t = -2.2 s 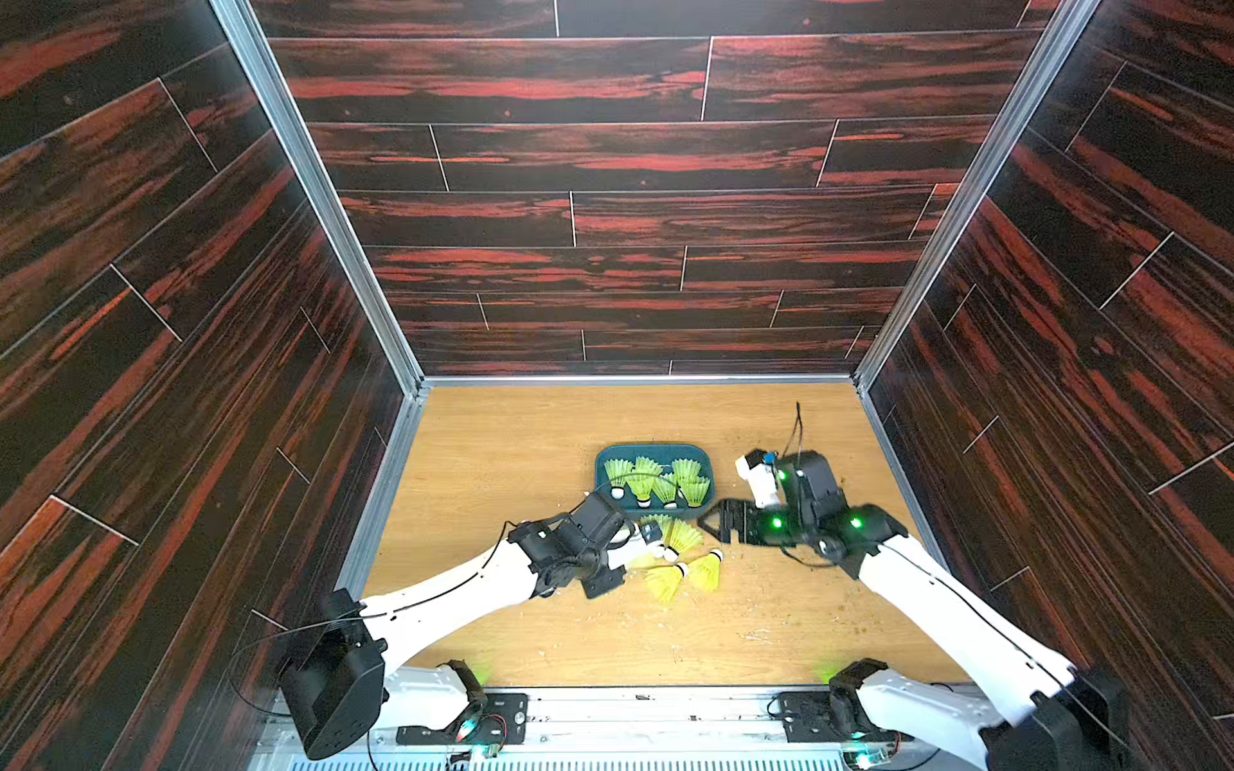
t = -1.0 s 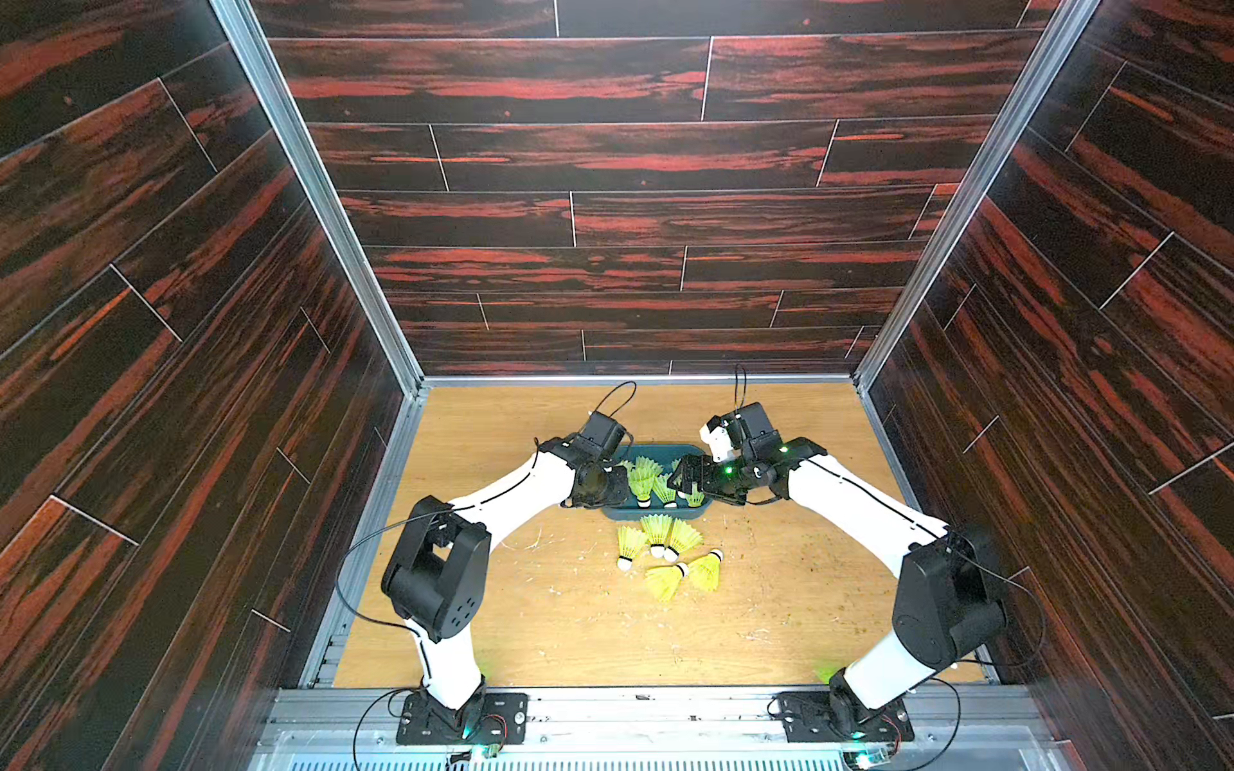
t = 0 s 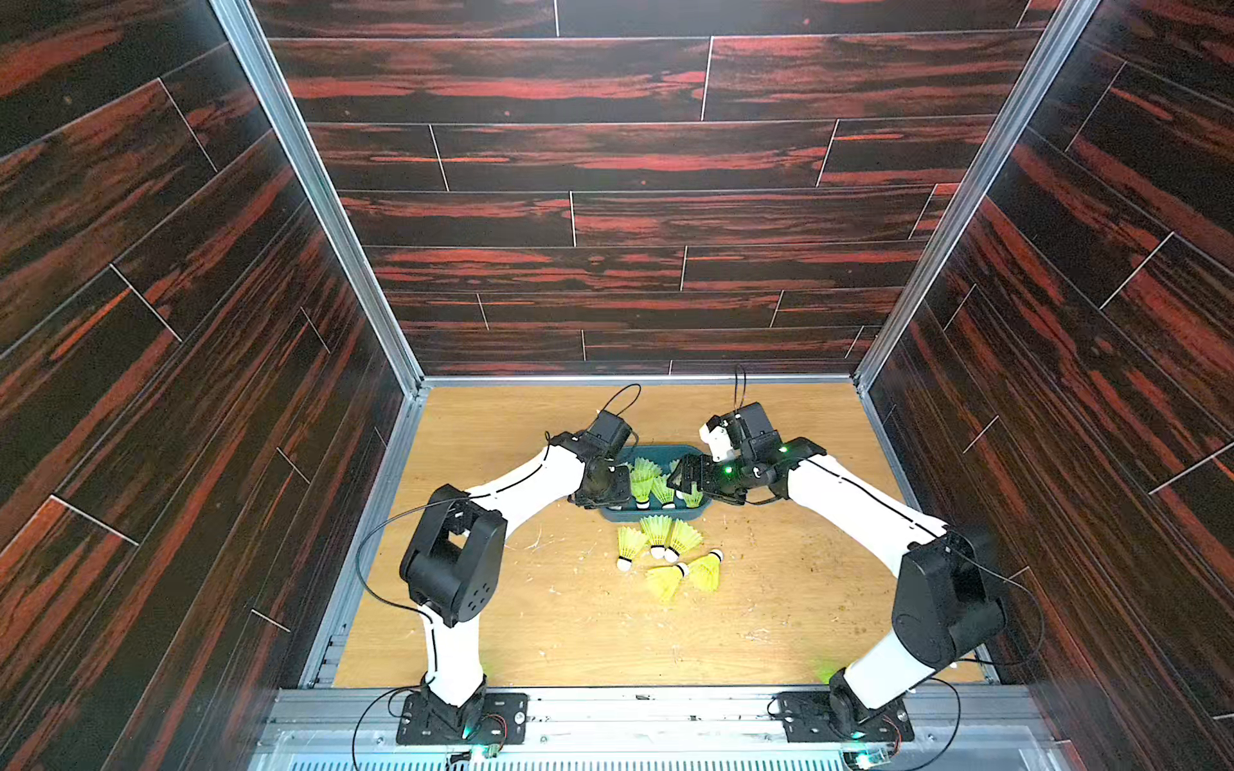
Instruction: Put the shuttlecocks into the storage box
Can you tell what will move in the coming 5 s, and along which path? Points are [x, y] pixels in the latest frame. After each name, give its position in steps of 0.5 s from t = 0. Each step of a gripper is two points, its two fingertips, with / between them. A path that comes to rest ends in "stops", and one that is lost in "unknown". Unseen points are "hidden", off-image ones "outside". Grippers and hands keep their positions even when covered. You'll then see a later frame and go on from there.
robot's left gripper: [605, 501]/[624, 499] [603, 494]/[624, 492] [595, 491]/[622, 488] [588, 485]/[617, 483] [568, 526]/[603, 522] [564, 558]/[597, 552] [566, 560]/[598, 551] [566, 561]/[597, 551] [562, 569]/[590, 555] [561, 579]/[586, 559] [568, 559]/[594, 542]
robot's right gripper: [670, 479]/[705, 487] [669, 478]/[704, 486] [673, 477]/[707, 484] [689, 483]/[724, 488] [647, 541]/[680, 539] [623, 565]/[649, 567] [618, 560]/[641, 565] [616, 559]/[639, 565] [617, 554]/[634, 559] [622, 556]/[634, 559] [633, 542]/[645, 545]

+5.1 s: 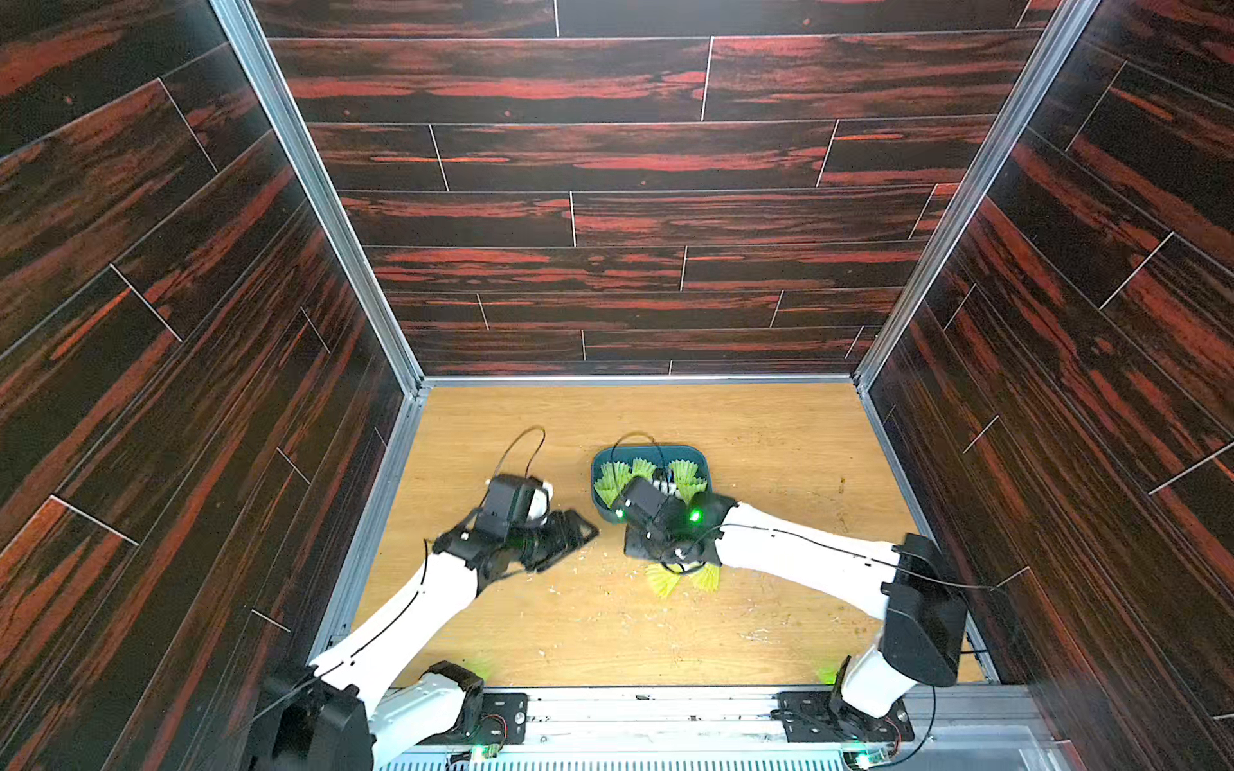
robot's left gripper: [571, 548]/[597, 531] [591, 491]/[617, 476] [609, 473]/[635, 459] [628, 473]/[654, 461] [631, 475]/[657, 464] [631, 476]/[658, 465] [631, 476]/[658, 465] [629, 479]/[656, 469] [622, 503]/[650, 494] [628, 538]/[655, 529] [633, 547]/[656, 537]
robot's right gripper: [636, 533]/[649, 535] [684, 462]/[697, 464] [697, 462]/[710, 462] [694, 464]/[706, 463] [689, 462]/[701, 461] [686, 464]/[702, 463] [685, 467]/[710, 465] [693, 455]/[723, 454] [711, 489]/[740, 489] [686, 521]/[724, 520] [680, 528]/[725, 525]

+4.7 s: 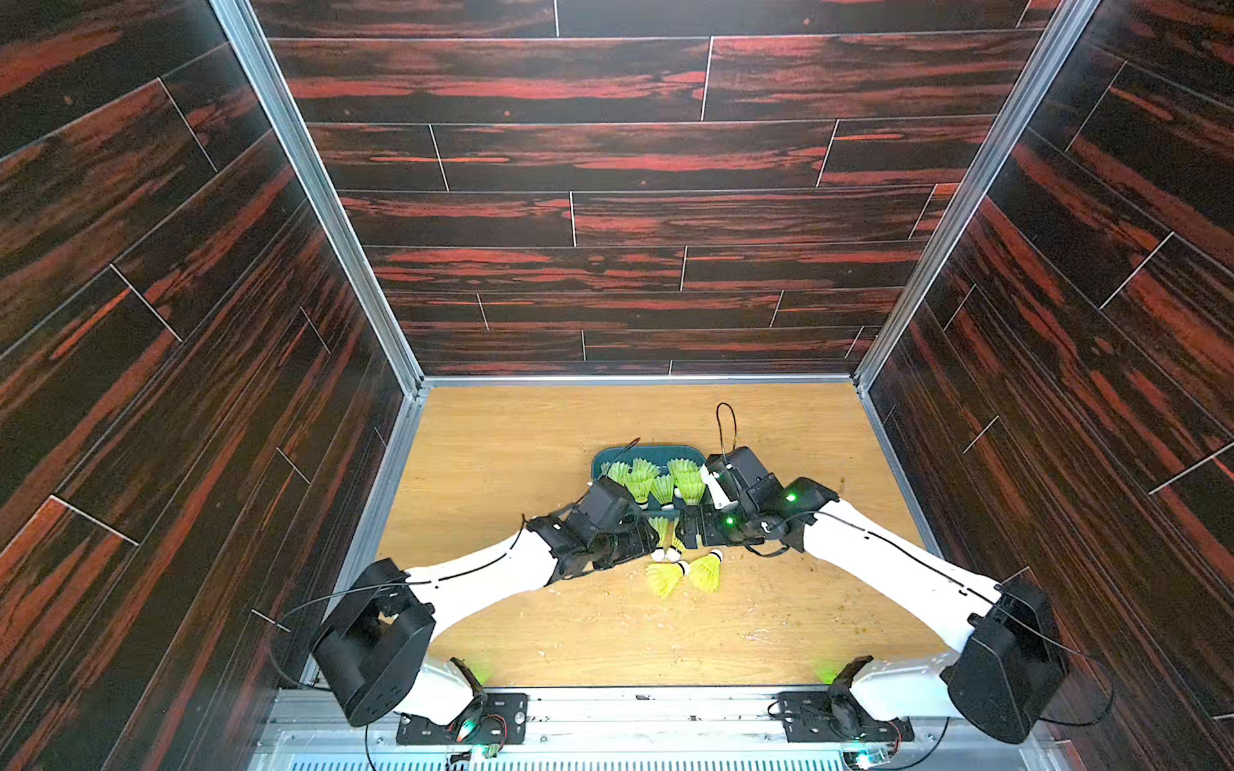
yellow shuttlecock: [654, 536] [654, 536] hidden hidden hidden hidden hidden hidden hidden hidden [640, 474]
robot's left gripper: [630, 546]/[656, 536] [638, 554]/[660, 545] [641, 554]/[663, 546] [646, 556]/[664, 550] [645, 556]/[658, 554] [634, 553]/[647, 551] [620, 528]/[633, 524] [619, 466]/[631, 461] [635, 470]/[646, 465] stops
robot's right gripper: [679, 528]/[723, 526] [683, 525]/[728, 524] [686, 521]/[730, 521] [688, 516]/[732, 517] [687, 516]/[731, 517] [688, 515]/[731, 517] [682, 493]/[725, 495] [664, 471]/[704, 475] stops

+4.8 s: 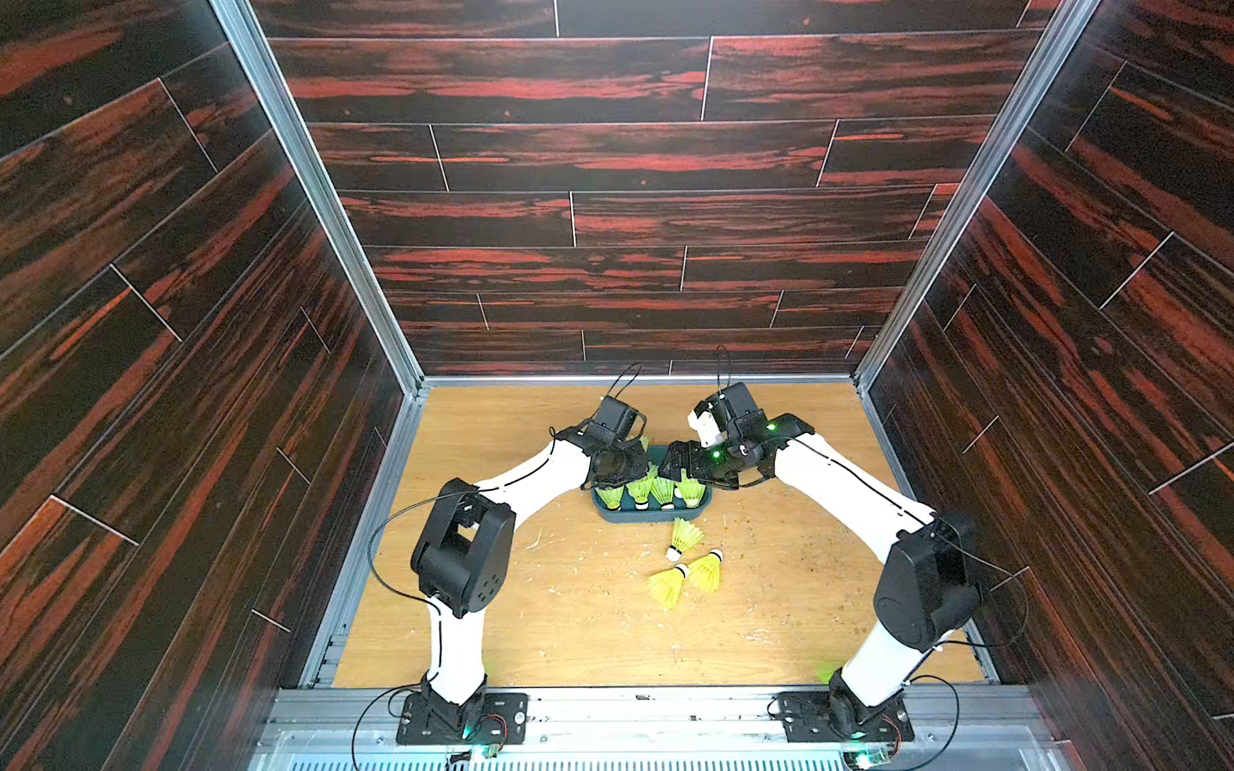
robot's left gripper: [633, 474]/[645, 469] [625, 476]/[647, 467] [616, 467]/[639, 458] [606, 464]/[634, 454] [601, 486]/[629, 478] [589, 531]/[618, 525] [592, 554]/[619, 548] [593, 553]/[620, 548] [594, 557]/[620, 550] [597, 556]/[623, 549] [607, 547]/[631, 537]
robot's right gripper: [661, 468]/[699, 474] [661, 468]/[699, 474] [664, 469]/[703, 475] [672, 470]/[710, 475] [679, 501]/[712, 505] [670, 539]/[693, 545] [668, 541]/[687, 550] [667, 548]/[684, 556] [667, 543]/[682, 550] [671, 543]/[682, 549] [692, 536]/[703, 542]

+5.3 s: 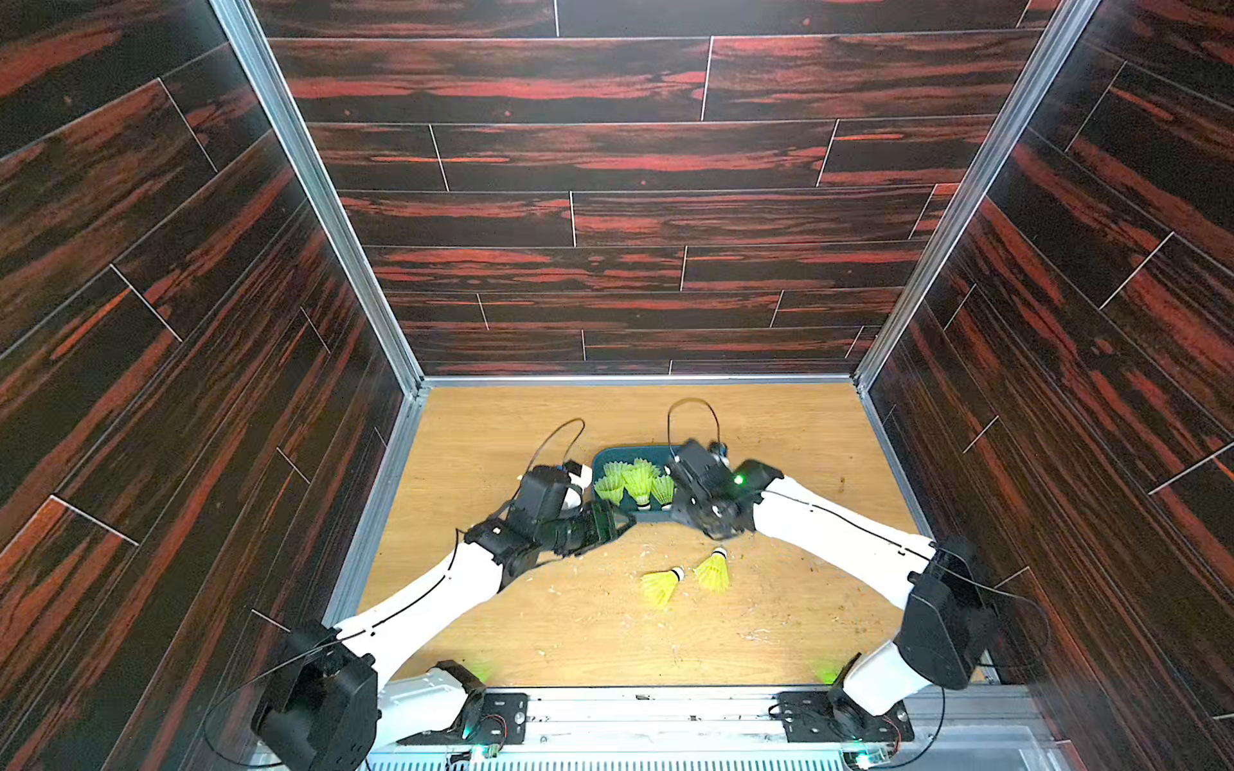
robot's left gripper: [611, 531]/[634, 520] [612, 503]/[636, 490] [608, 501]/[632, 488] [608, 505]/[632, 492] [607, 506]/[632, 492] [606, 508]/[631, 495] [605, 510]/[630, 497] [601, 512]/[626, 502] [611, 548]/[637, 543] [593, 570]/[617, 560] [581, 576]/[605, 564]
robot's right gripper: [685, 504]/[697, 509] [668, 486]/[680, 488] [664, 487]/[676, 488] [658, 490]/[683, 491] [661, 488]/[689, 489] [658, 484]/[687, 485] [652, 490]/[678, 490] [654, 487]/[685, 488] [692, 536]/[727, 535] [679, 590]/[713, 575] [661, 575]/[691, 552]

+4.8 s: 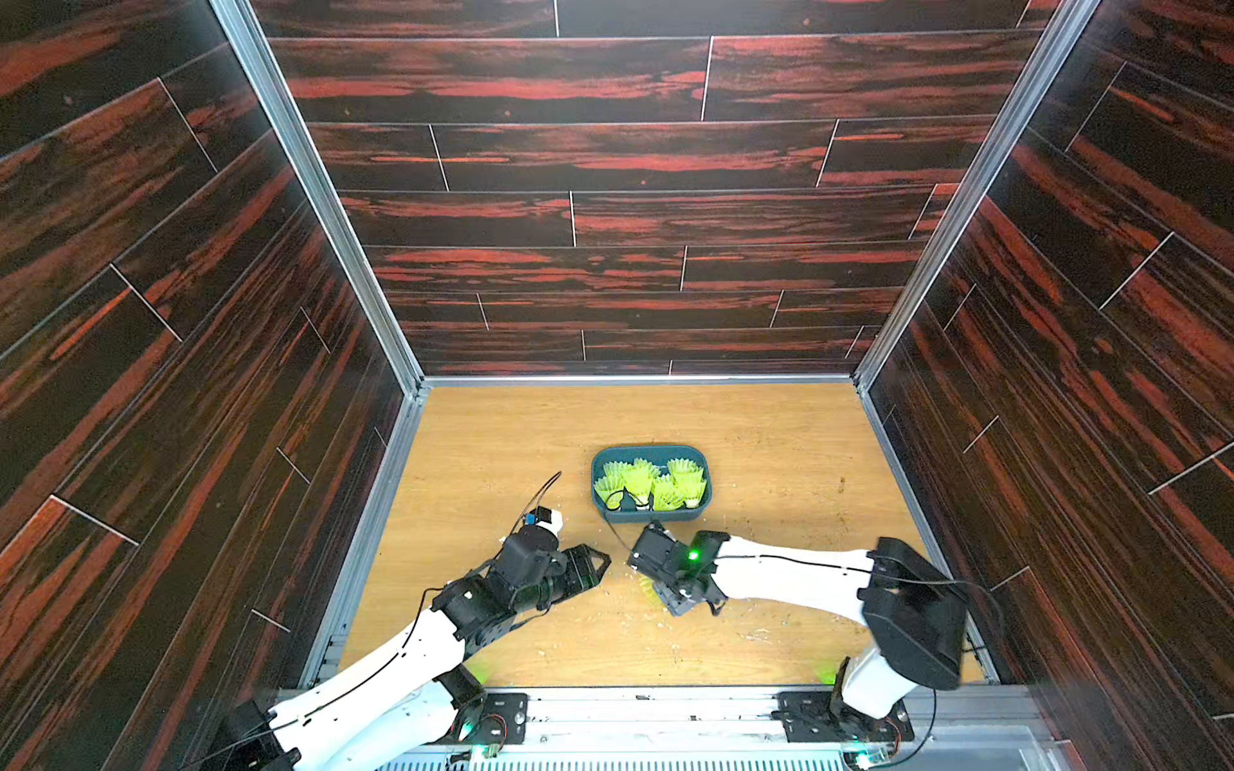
yellow shuttlecock: [661, 586] hidden hidden [654, 549] [652, 549] [650, 547] [622, 521] [601, 469] [604, 455] hidden hidden
robot's left gripper: [584, 572]/[608, 560] [579, 573]/[602, 561] [581, 575]/[605, 562] [585, 576]/[609, 563] [587, 582]/[607, 565] [588, 580]/[608, 563] [567, 547]/[588, 529] [551, 502]/[571, 484] [567, 482]/[586, 470] stops
robot's right gripper: [673, 586]/[704, 564] [653, 564]/[682, 542] [659, 555]/[681, 539] [658, 554]/[677, 542] [660, 556]/[676, 546] [661, 558]/[672, 551] [625, 538]/[637, 532] [598, 484]/[610, 481] [601, 469]/[613, 468] stops

